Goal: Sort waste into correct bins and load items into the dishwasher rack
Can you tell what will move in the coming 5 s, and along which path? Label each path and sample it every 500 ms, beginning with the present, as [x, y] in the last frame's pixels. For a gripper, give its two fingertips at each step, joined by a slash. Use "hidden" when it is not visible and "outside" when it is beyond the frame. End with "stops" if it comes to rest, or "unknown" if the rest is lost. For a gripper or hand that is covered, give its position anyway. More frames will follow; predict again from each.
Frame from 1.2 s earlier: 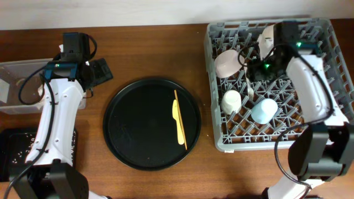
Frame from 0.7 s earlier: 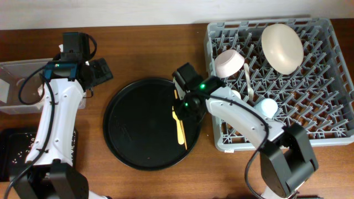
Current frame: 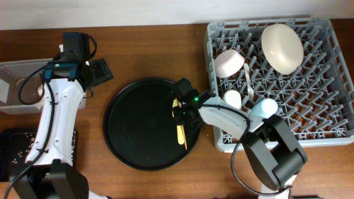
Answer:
wooden chopstick: [181, 120] [191, 114] [251, 74] hidden hidden [246, 71] stops
yellow plastic knife: [178, 122] [179, 122] [179, 122] [179, 122] [179, 122] [179, 122] [179, 121] [186, 109] [203, 81] [218, 82] [234, 83]
robot's right gripper: [179, 118]/[186, 116] [183, 118]/[183, 118] [259, 61]/[259, 61] [252, 66]/[253, 66] [225, 69]/[246, 65] [171, 118]/[178, 115] [177, 125]/[181, 123] [178, 123]/[179, 123] [241, 71]/[243, 70] [250, 79]/[253, 78] [244, 68]/[271, 66]

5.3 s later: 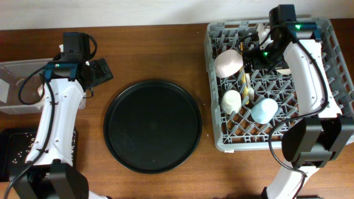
robot's left gripper: [76, 85]/[103, 73] [46, 81]/[80, 63] [53, 147]/[89, 131] [94, 118]/[120, 115] [98, 127]/[126, 127] [90, 127]/[121, 127] stops
robot's right gripper: [244, 68]/[271, 66] [244, 68]/[271, 66] [244, 68]/[271, 66] [244, 68]/[270, 66] [244, 68]/[270, 66] [244, 68]/[270, 66] [244, 68]/[270, 66] [313, 105]/outside [278, 147]/[319, 142] [250, 120]/[277, 120] [246, 123]/[275, 119]

